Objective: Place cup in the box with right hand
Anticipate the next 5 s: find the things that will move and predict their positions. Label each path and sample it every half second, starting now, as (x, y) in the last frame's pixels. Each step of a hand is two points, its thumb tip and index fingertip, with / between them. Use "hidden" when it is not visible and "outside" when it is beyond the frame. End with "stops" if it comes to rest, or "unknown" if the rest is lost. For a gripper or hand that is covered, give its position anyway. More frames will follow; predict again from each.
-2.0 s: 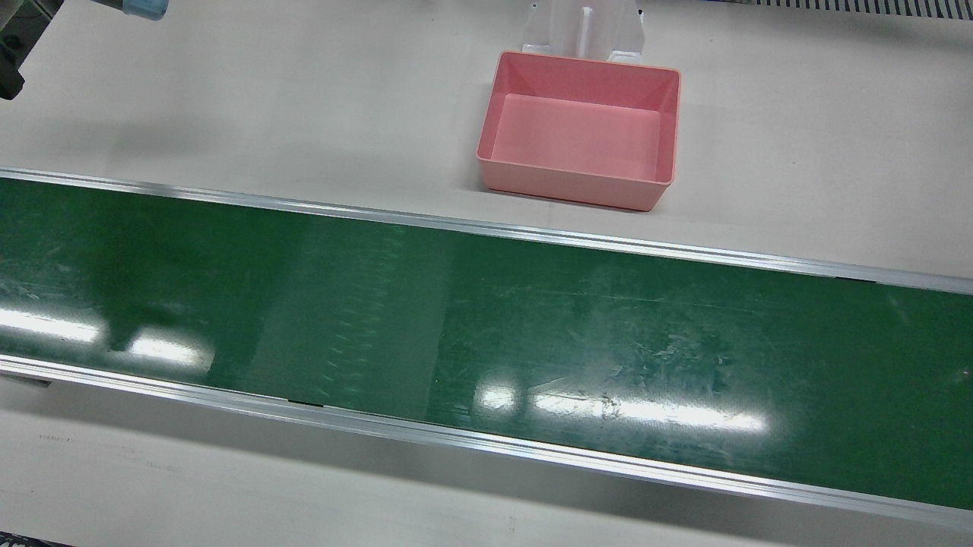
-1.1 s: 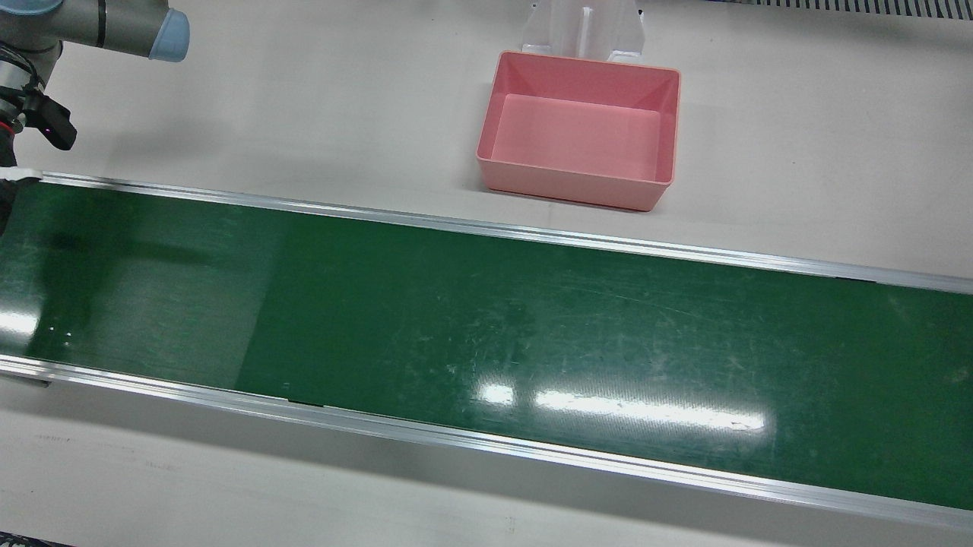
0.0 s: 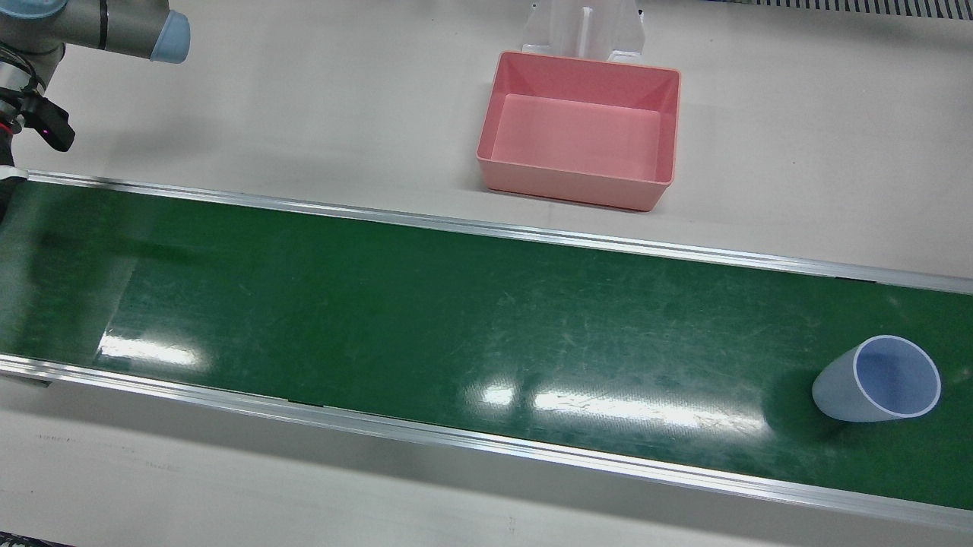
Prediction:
blue plastic cup: (877, 380) (770, 364) (662, 347) (552, 331) (433, 316) (313, 301) (209, 286) (114, 271) (48, 245) (128, 186) (296, 113)
white five-fingered robot hand: (27, 173)/(0, 296) (55, 181)/(1, 311) (84, 188)/(2, 327) (108, 196)/(3, 341) (116, 202)/(4, 351) (123, 207)/(6, 361) (123, 222)/(31, 351) (117, 242)/(71, 329) (88, 232)/(67, 301) (158, 172)/(150, 242) (317, 97)/(329, 163)

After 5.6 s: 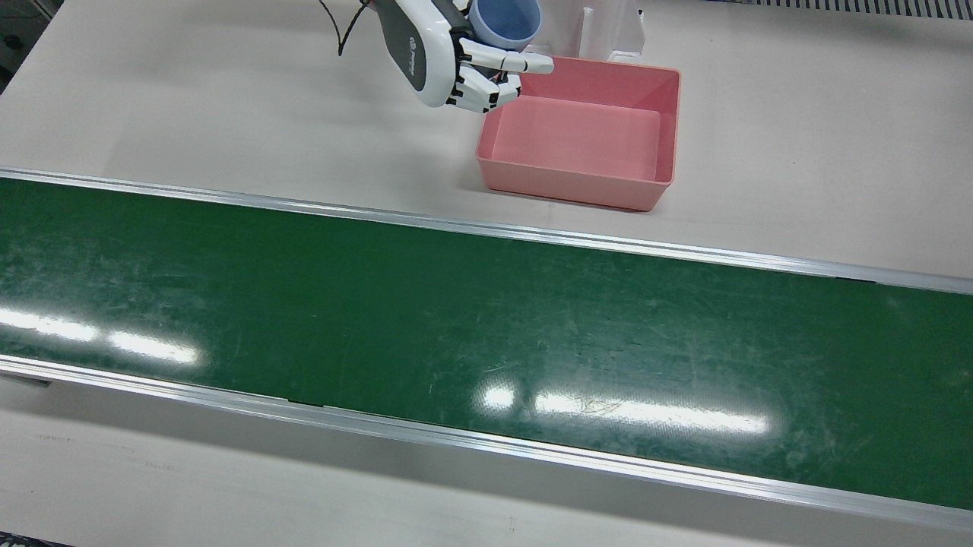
blue plastic cup: (503, 23) (539, 34) (571, 88) (585, 163) stops
white five-fingered robot hand: (514, 3)/(550, 65) (547, 3)/(583, 78) (564, 2)/(597, 90) (489, 17)/(505, 115) (329, 56)/(312, 164) (170, 96)/(119, 213) (71, 120)/(0, 243) outside outside outside (102, 219)/(3, 356)

